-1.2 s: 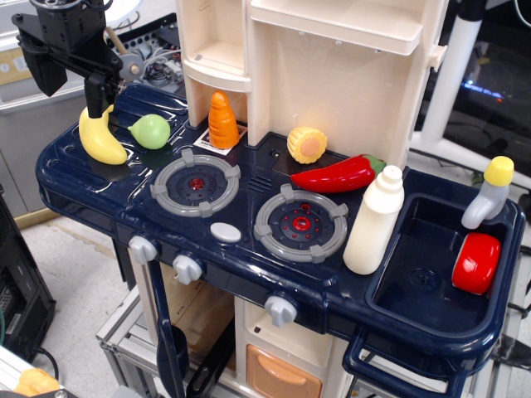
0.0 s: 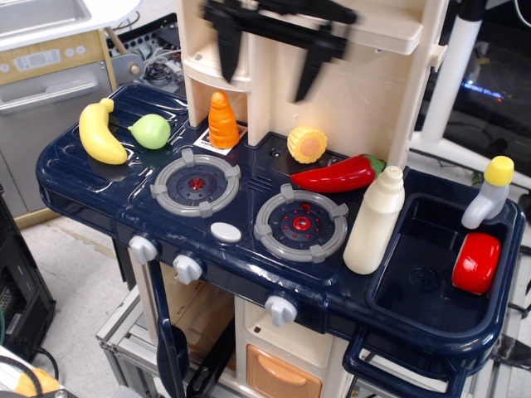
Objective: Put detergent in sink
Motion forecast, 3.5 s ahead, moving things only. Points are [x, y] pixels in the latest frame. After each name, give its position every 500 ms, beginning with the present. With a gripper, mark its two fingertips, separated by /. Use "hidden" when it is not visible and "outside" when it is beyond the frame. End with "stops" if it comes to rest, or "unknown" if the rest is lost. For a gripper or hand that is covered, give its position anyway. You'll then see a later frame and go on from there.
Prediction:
white detergent bottle: [373, 222] [373, 222] [373, 222] [374, 222] [379, 218] [409, 223] [455, 232] [451, 243]
black robot gripper: [227, 81]/[299, 100] [301, 108]/[374, 126] [352, 143]/[424, 158] [341, 177]/[408, 194] [354, 200]/[408, 212] [389, 217]/[438, 224] [440, 231]/[487, 231] [435, 241]/[484, 240]

